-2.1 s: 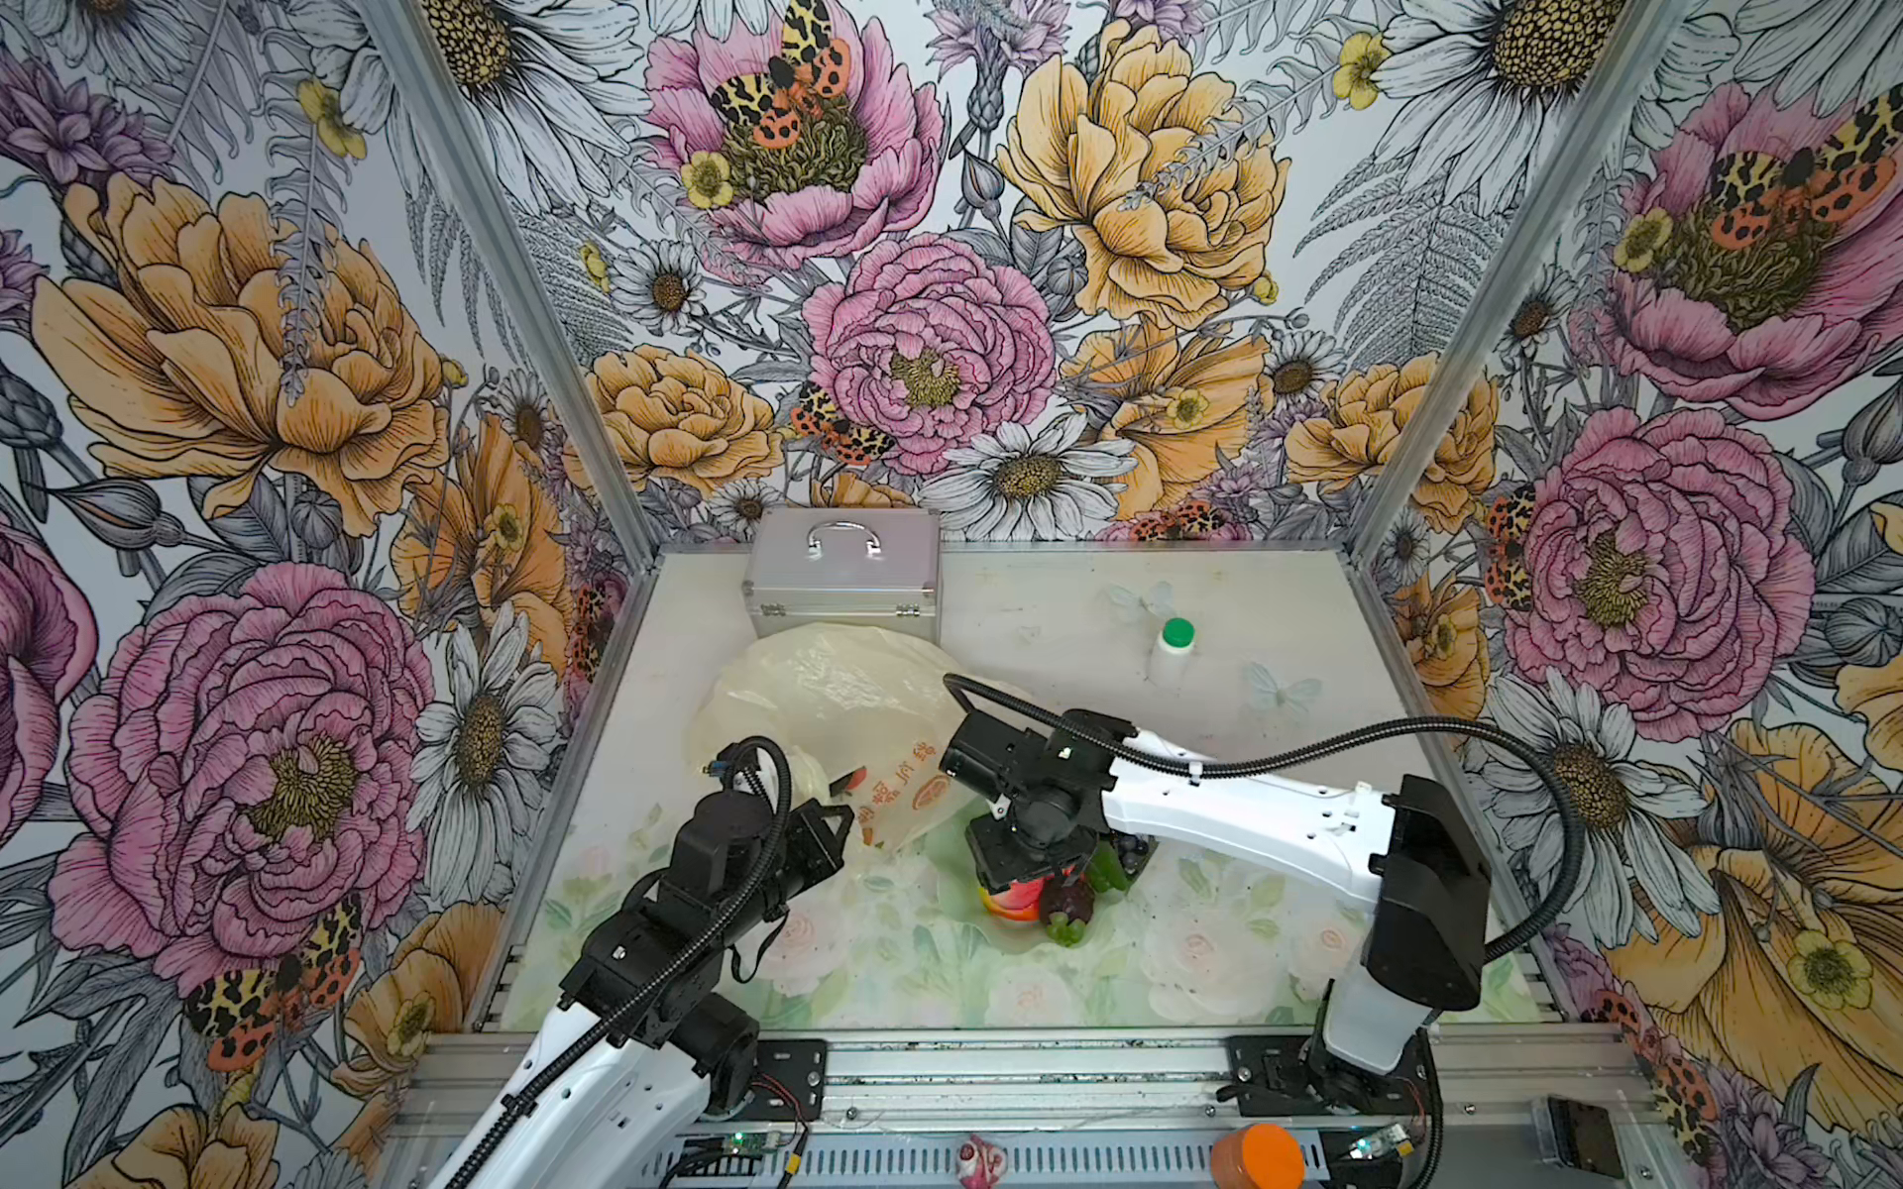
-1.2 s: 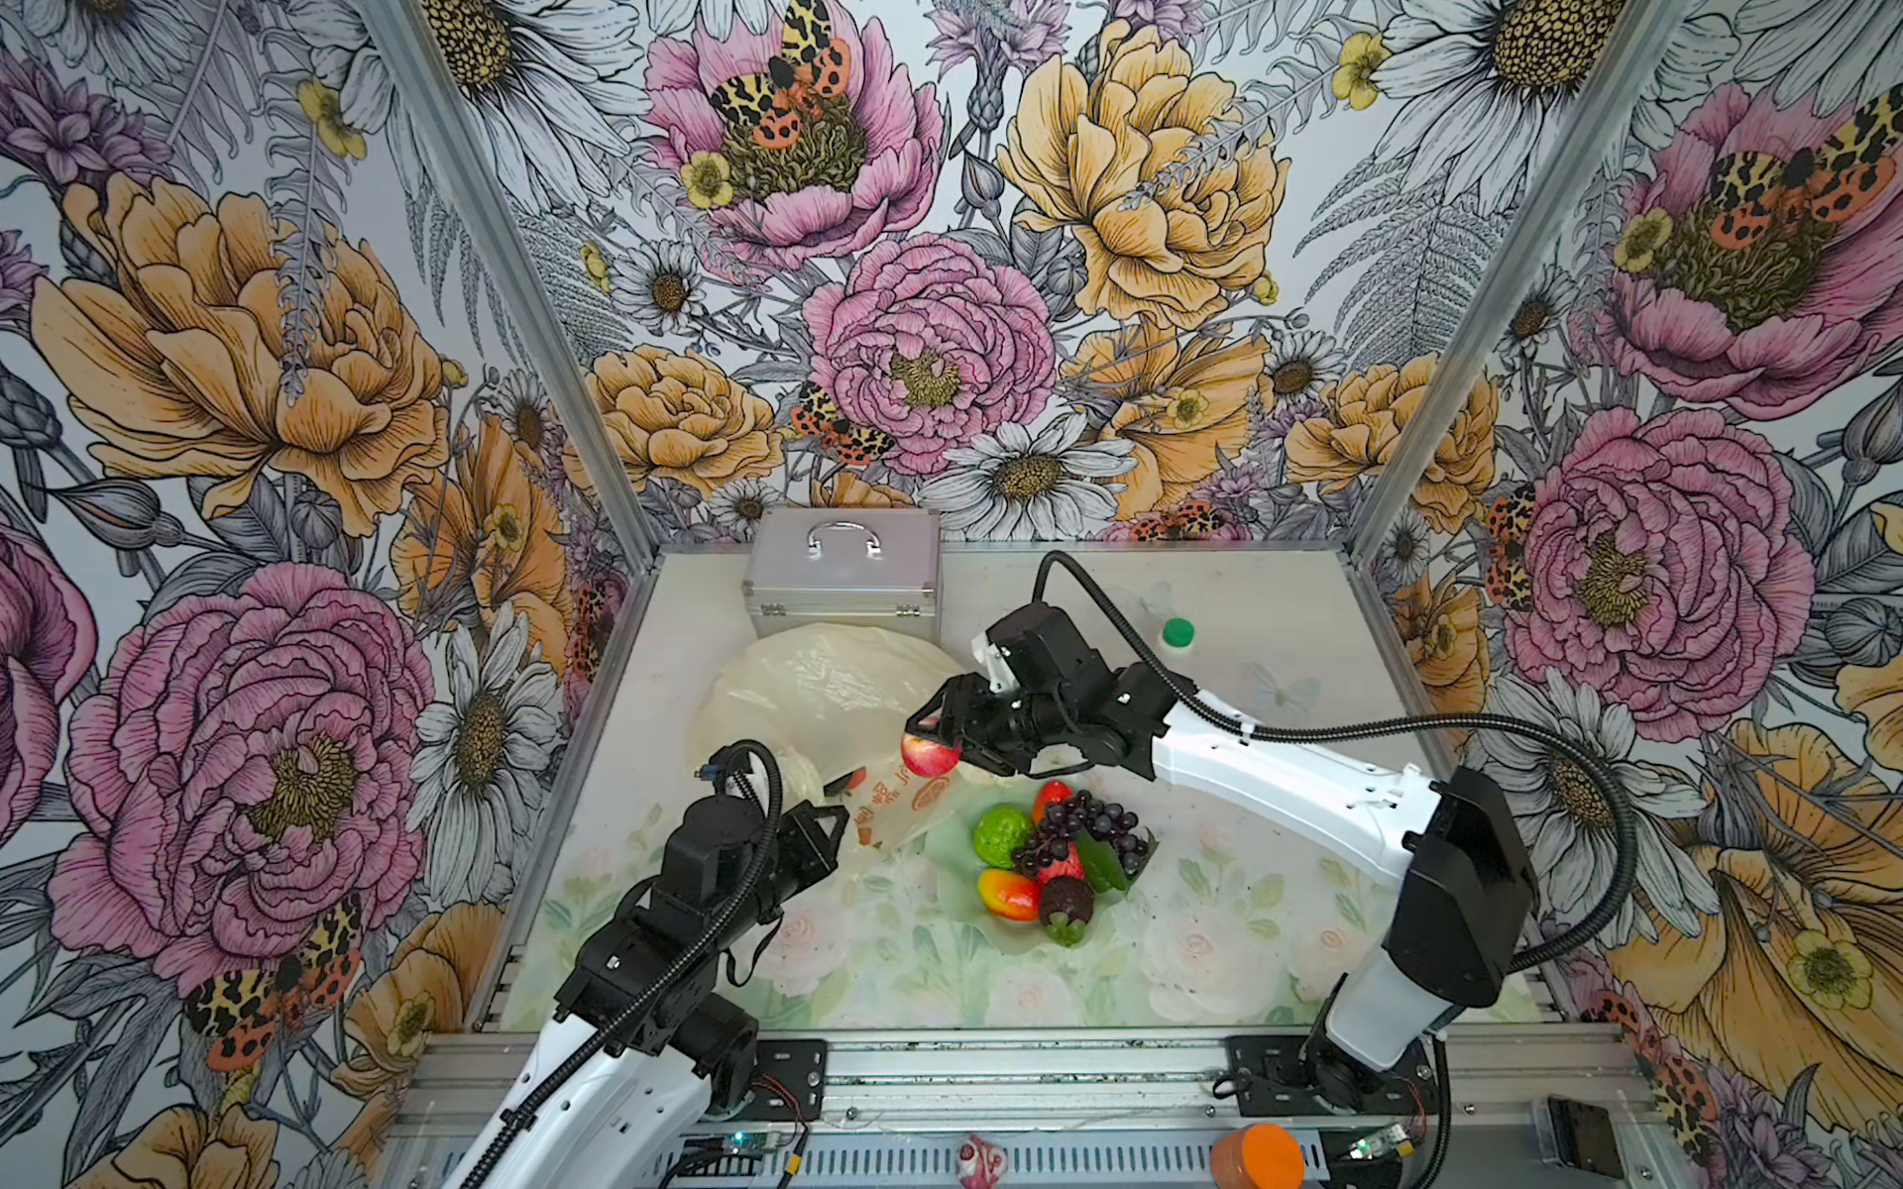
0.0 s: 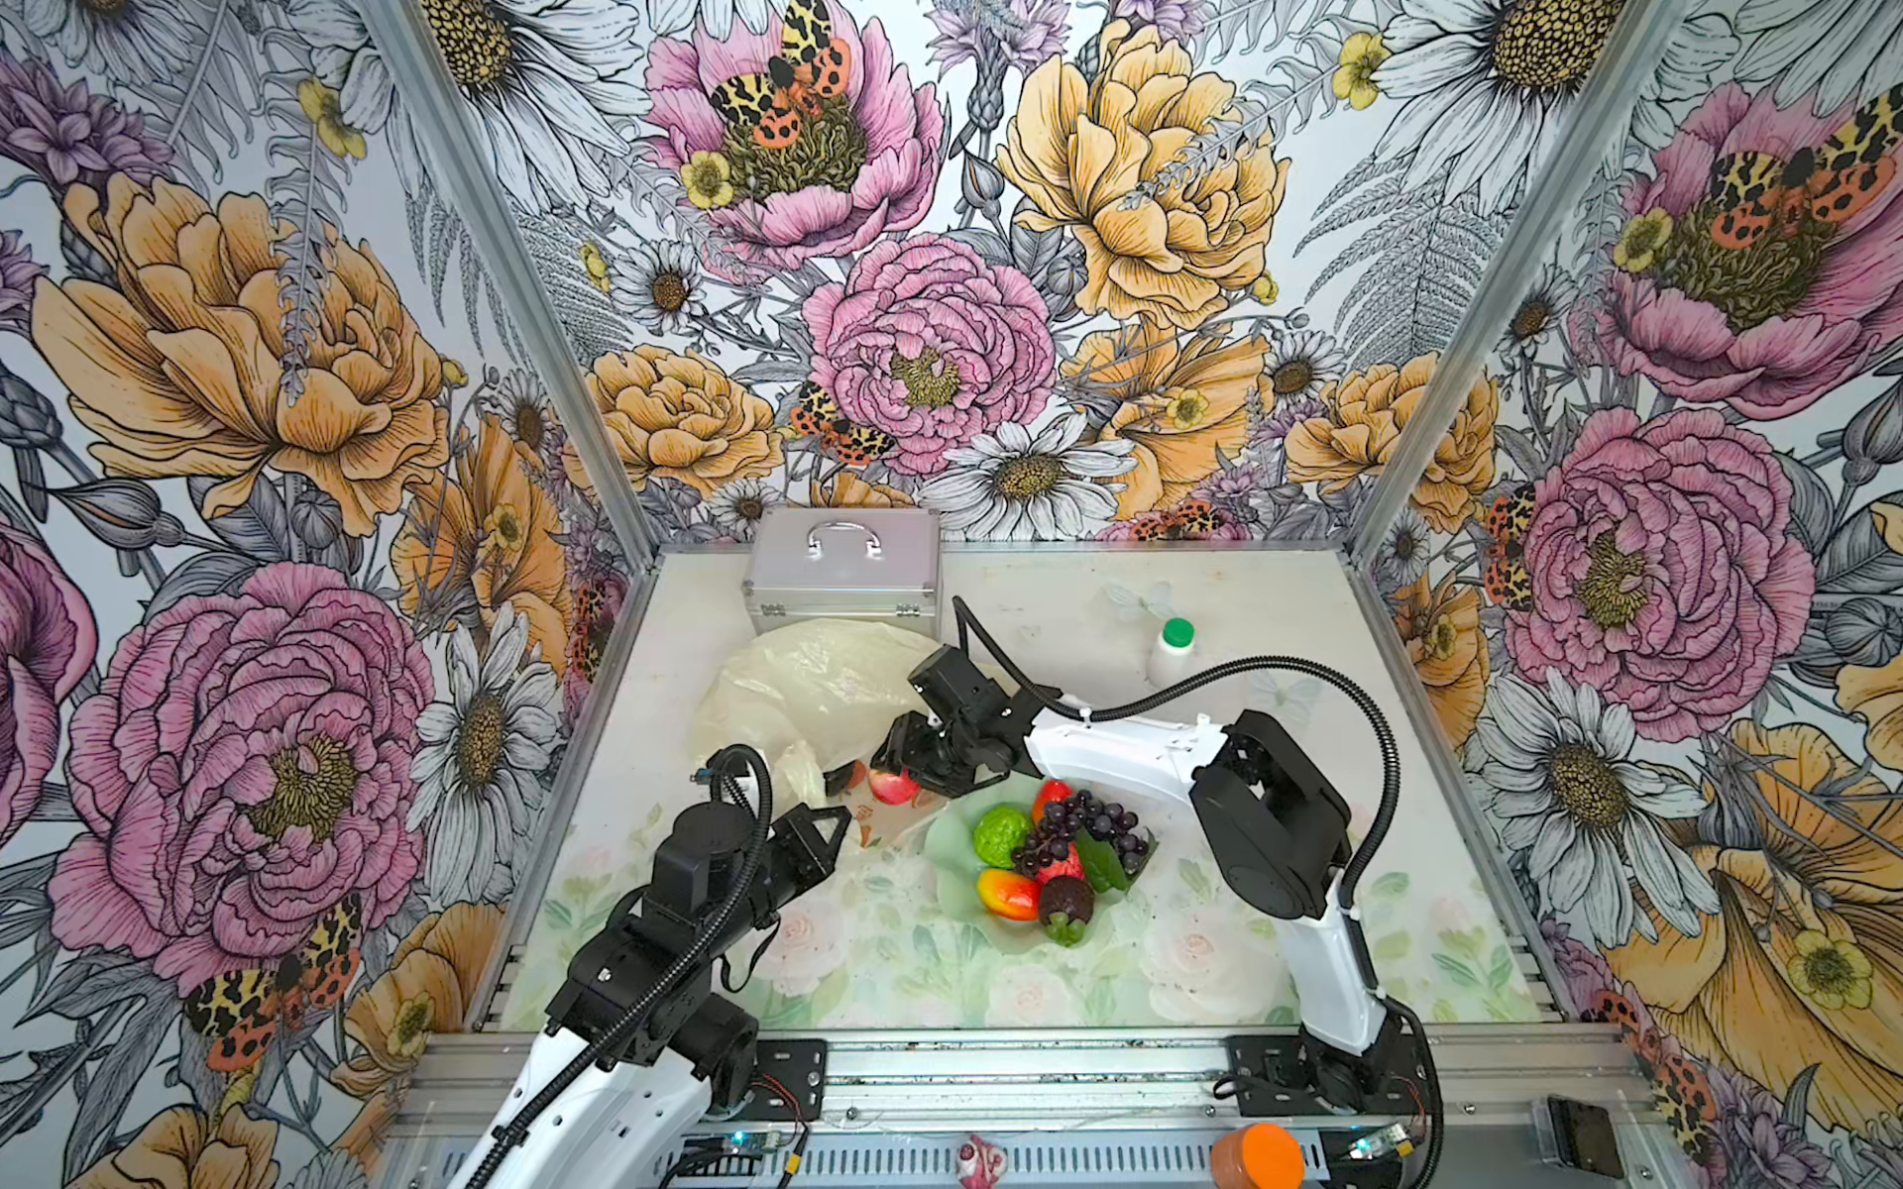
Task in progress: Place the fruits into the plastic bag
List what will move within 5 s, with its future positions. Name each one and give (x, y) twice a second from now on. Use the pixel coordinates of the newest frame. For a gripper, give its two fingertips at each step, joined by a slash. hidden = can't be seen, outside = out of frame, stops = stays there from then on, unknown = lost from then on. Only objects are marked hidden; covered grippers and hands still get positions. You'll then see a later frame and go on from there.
pink peach: (895, 779) (880, 713) hidden hidden hidden hidden hidden hidden hidden hidden hidden
robot's right gripper: (877, 760)/(912, 776) (884, 669)/(925, 695) (901, 642)/(940, 670) (917, 602)/(953, 634) (969, 602)/(1001, 637) (1077, 598)/(1103, 633) (1084, 693)/(1126, 715) (1029, 840)/(1092, 833) (1043, 895)/(1107, 881) (1036, 906)/(1099, 892) (1032, 913)/(1092, 900)

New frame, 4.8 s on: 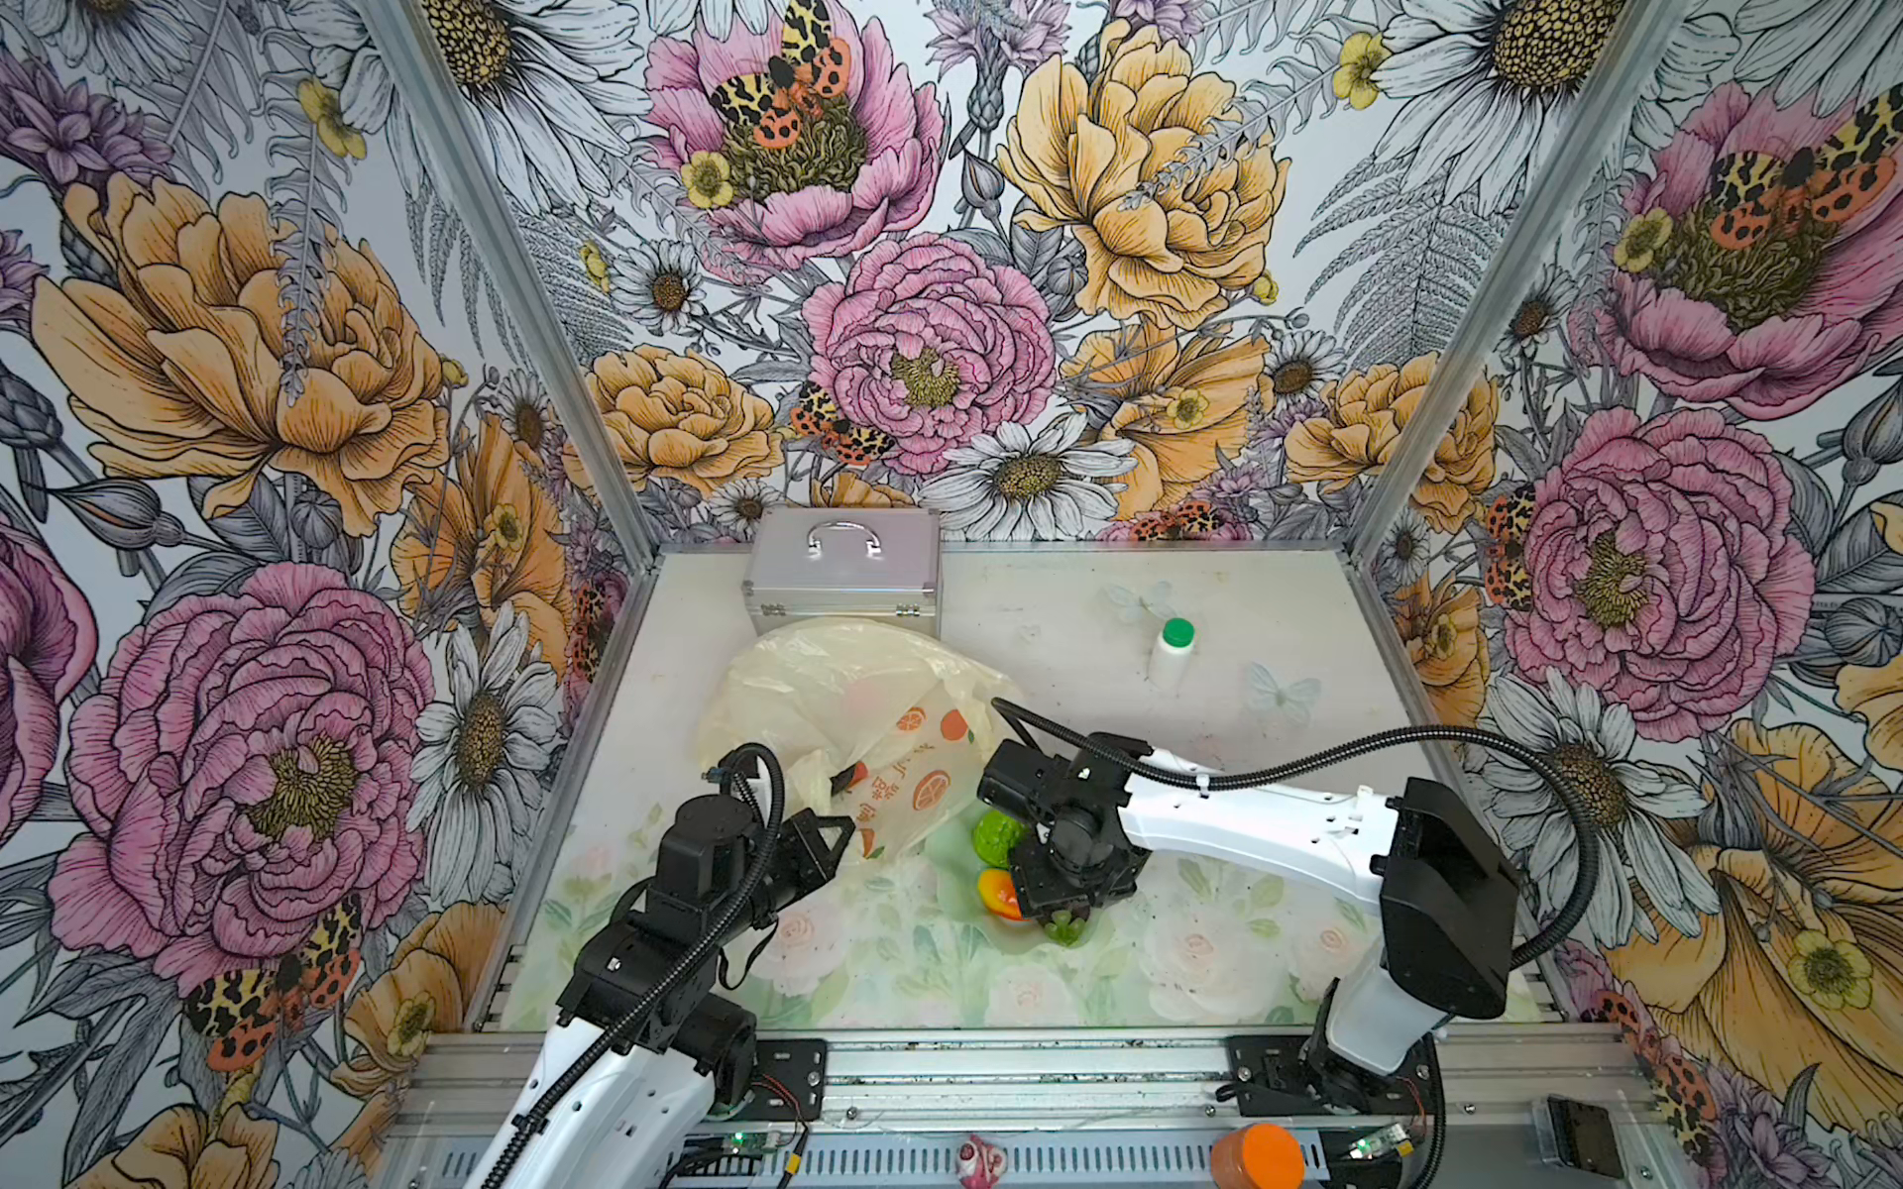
dark purple mangosteen: (1065, 907) (1066, 909) (1067, 910) (1067, 908) (1062, 895) (1050, 856) (1002, 795) (927, 768) (905, 763) (877, 776) (859, 791)
robot's right gripper: (1030, 908)/(1091, 895) (1038, 913)/(1087, 902) (1039, 912)/(1084, 902) (1037, 908)/(1082, 898) (1033, 899)/(1078, 892) (1018, 848)/(1059, 854) (972, 775)/(1006, 793) (902, 756)/(935, 774) (874, 759)/(905, 777) stops

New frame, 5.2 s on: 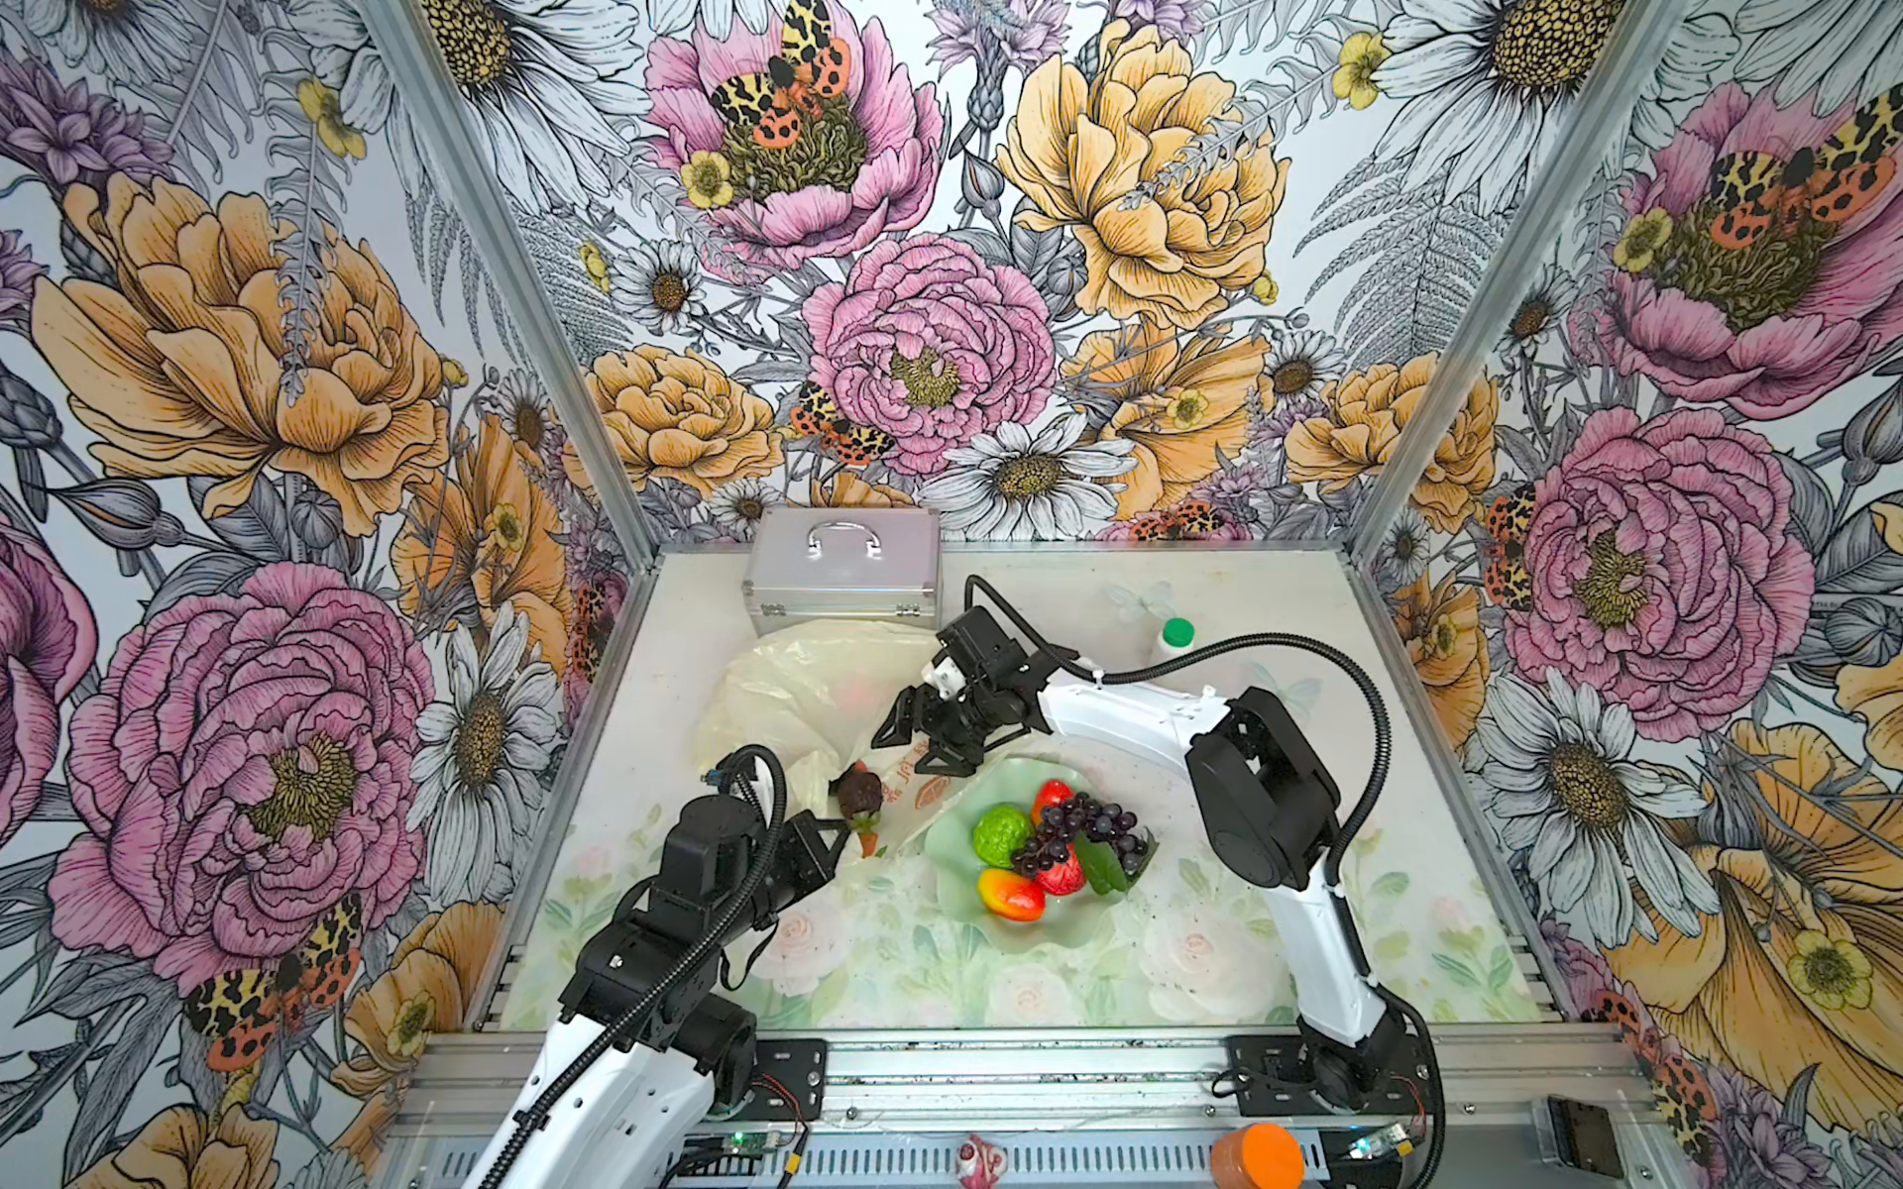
purple grape bunch with leaf: (1088, 838) (1088, 838) (1088, 838) (1088, 838) (1088, 838) (1085, 837) (1078, 834) (1074, 830) (1076, 817) (1076, 806) (1079, 770)
robot's right gripper: (875, 742)/(916, 766) (891, 721)/(932, 746) (946, 724)/(989, 736) (1046, 766)/(1112, 749) (1083, 825)/(1146, 791) (1089, 849)/(1146, 814) (1083, 842)/(1125, 822) (1079, 842)/(1125, 825) (1090, 827)/(1107, 822) (1094, 806)/(1105, 802) (1091, 769)/(1102, 765)

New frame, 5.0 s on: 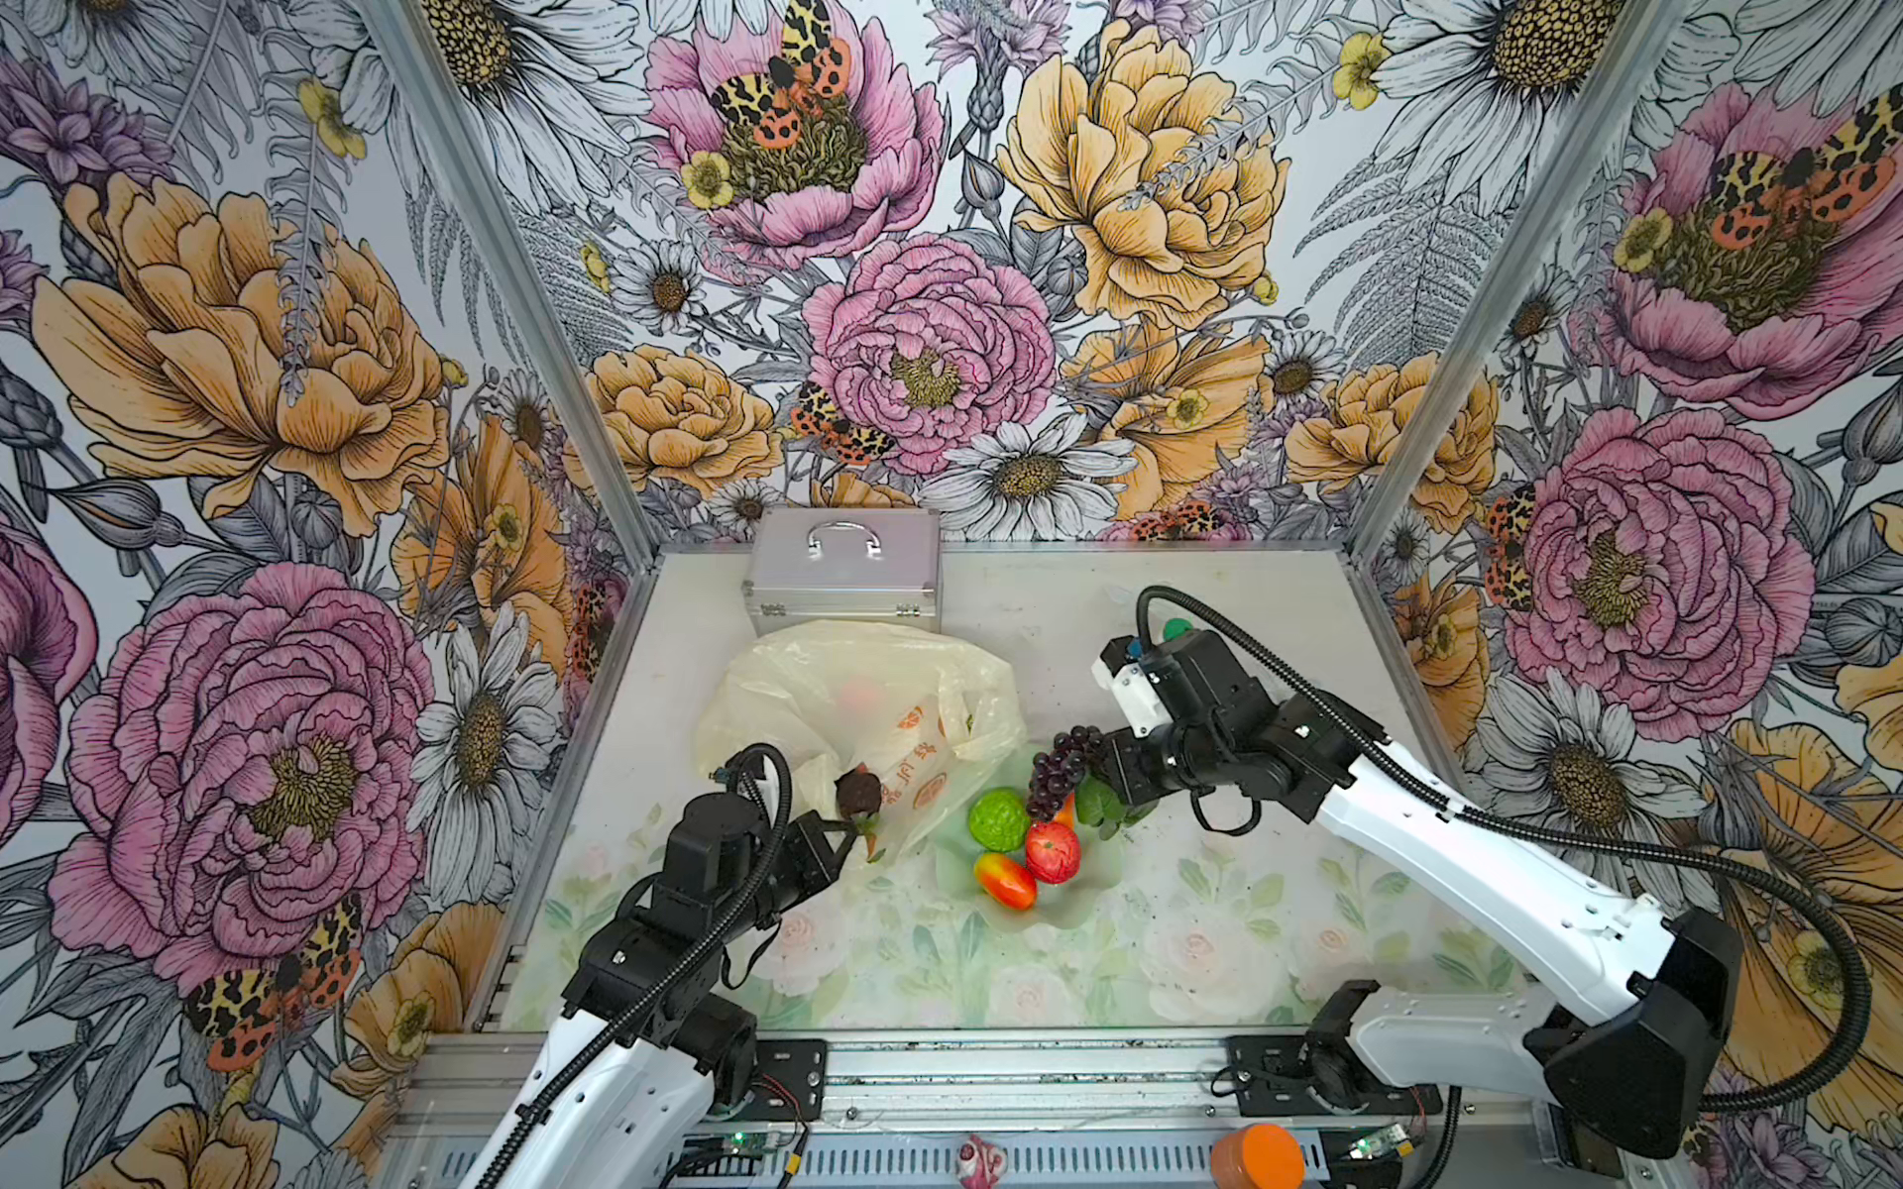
purple grape bunch with leaf: (1079, 770) (1017, 690) (943, 710) (877, 769) (867, 792) (857, 773) stops
robot's right gripper: (1091, 769)/(1102, 765) (1035, 685)/(1045, 681) (951, 705)/(961, 701) (886, 757)/(894, 753) (870, 783)/(878, 779) (848, 752)/(881, 744) (881, 699)/(928, 692) (921, 634)/(973, 624) (978, 624)/(1033, 615) (1077, 719)/(1137, 716) (1081, 783)/(1157, 784)

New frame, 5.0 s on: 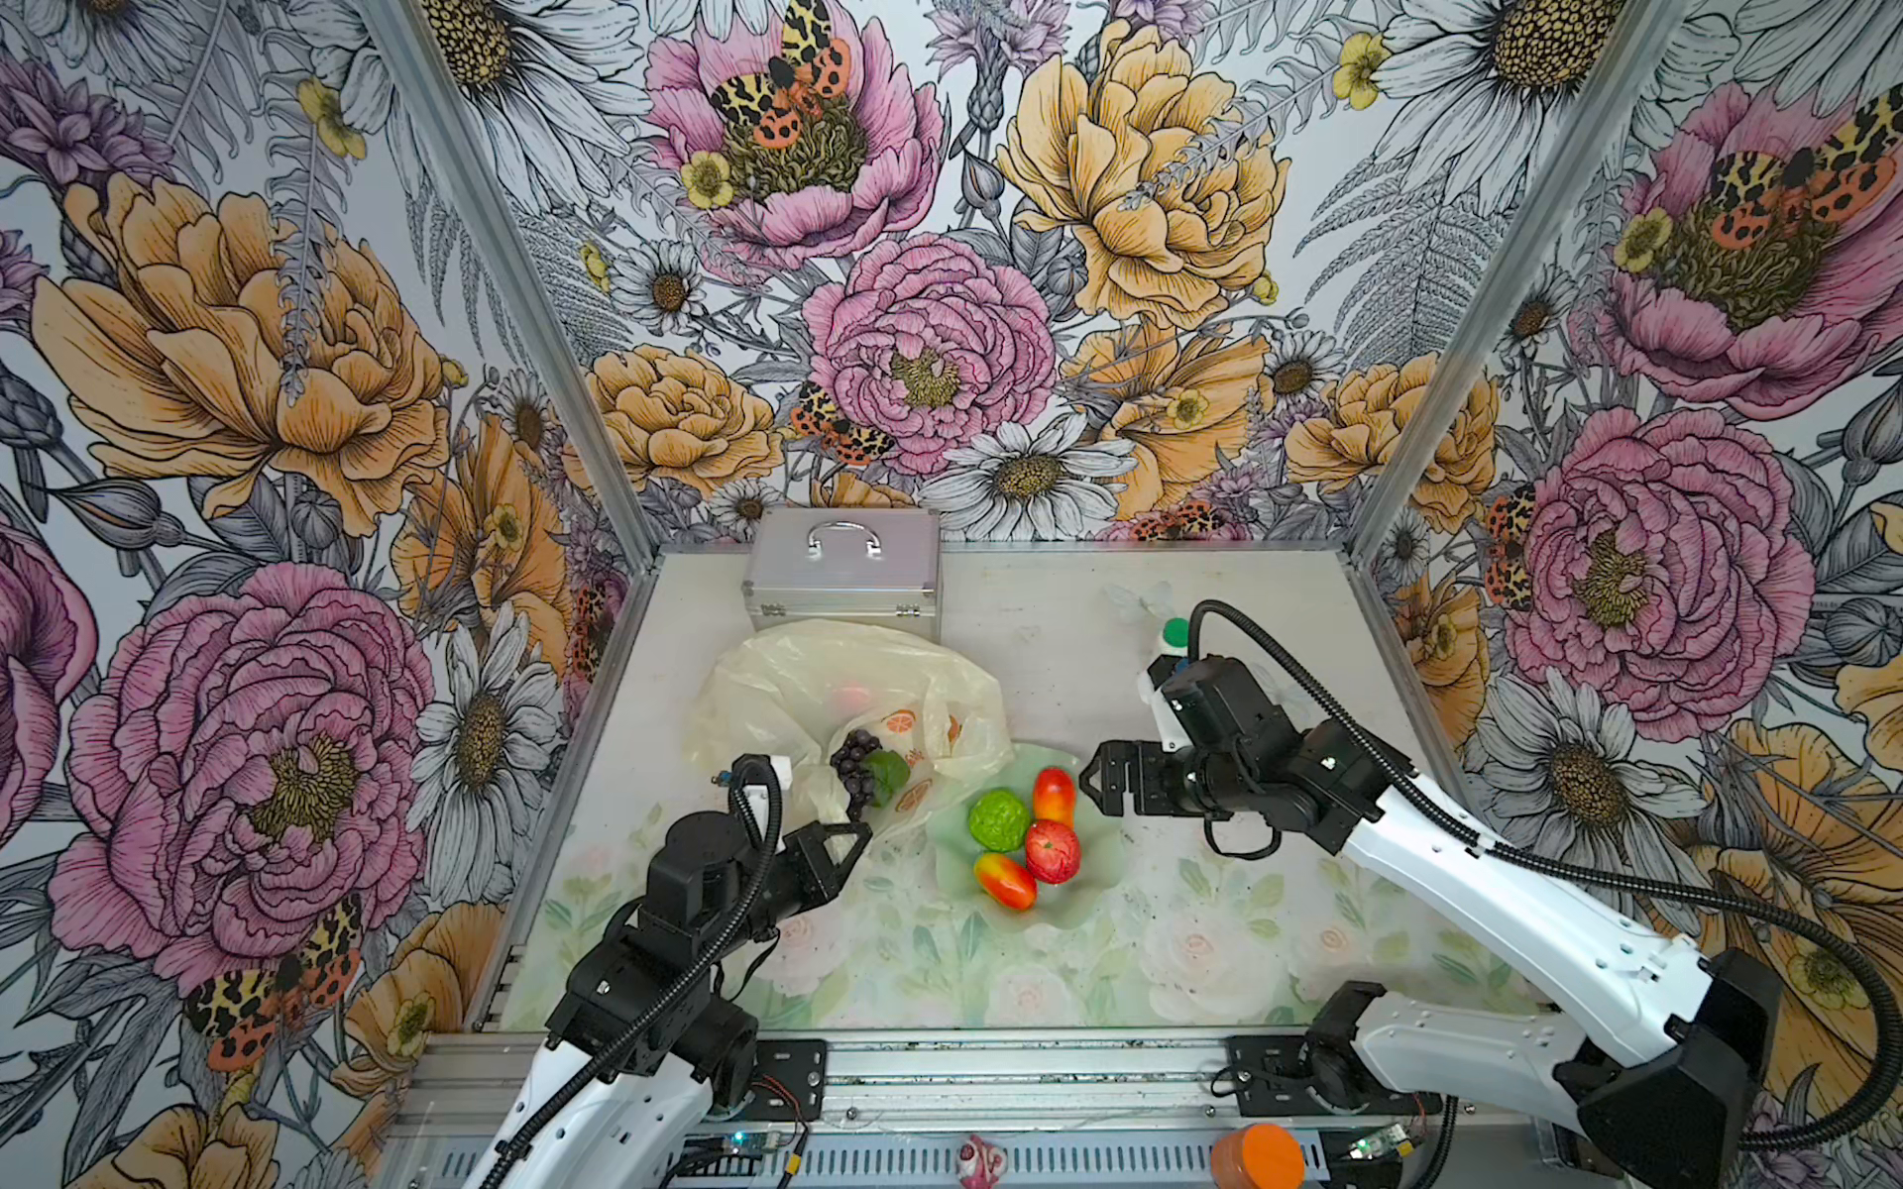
robot's right gripper: (1081, 783)/(1157, 784) (1057, 816)/(1133, 812) (1053, 843)/(1129, 831) (1035, 857)/(1111, 838) (1017, 866)/(1089, 840) (1027, 870)/(1093, 845) (1029, 869)/(1085, 847) (1036, 865)/(1078, 849) (1038, 864)/(1077, 849) (1050, 868)/(1089, 853) (1058, 842)/(1098, 832)

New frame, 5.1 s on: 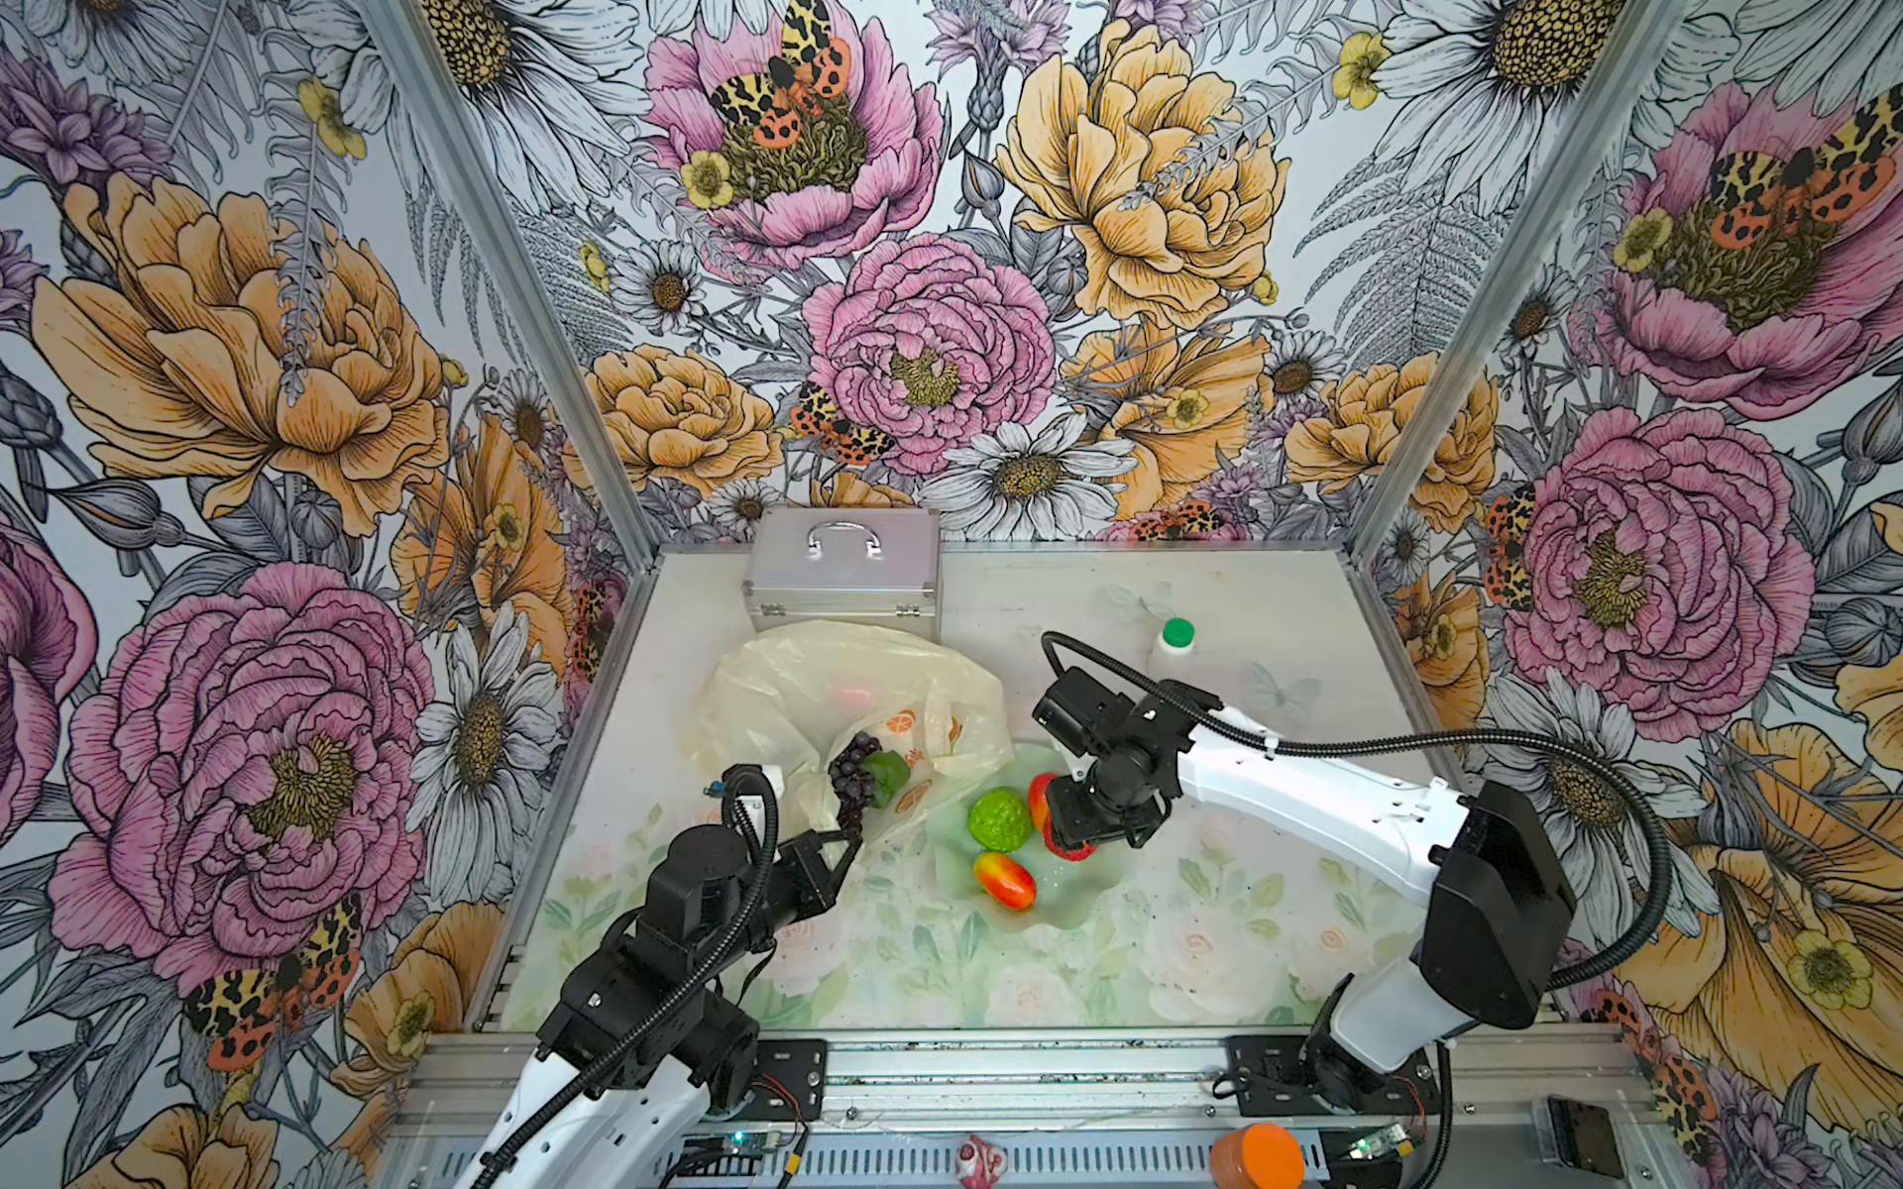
red strawberry: (1070, 829) (1079, 809) (1076, 782) (1059, 715) (1036, 656) (1001, 604) (949, 573) (906, 608) (860, 673) (862, 768) (862, 782)
robot's left gripper: (858, 838)/(858, 838) (858, 838)/(858, 838) (858, 838)/(858, 838) (858, 838)/(859, 838) (858, 838)/(859, 838) (858, 839)/(859, 838) (858, 839)/(859, 838) (836, 781)/(837, 780) (831, 763)/(832, 762) stops
robot's right gripper: (1059, 839)/(1099, 830) (1067, 818)/(1107, 815) (1065, 787)/(1103, 791) (1052, 722)/(1089, 728) (1034, 662)/(1070, 668) (996, 609)/(1030, 616) (943, 576)/(975, 584) (899, 611)/(931, 618) (851, 684)/(882, 686) (848, 780)/(880, 778) (817, 799)/(849, 796)

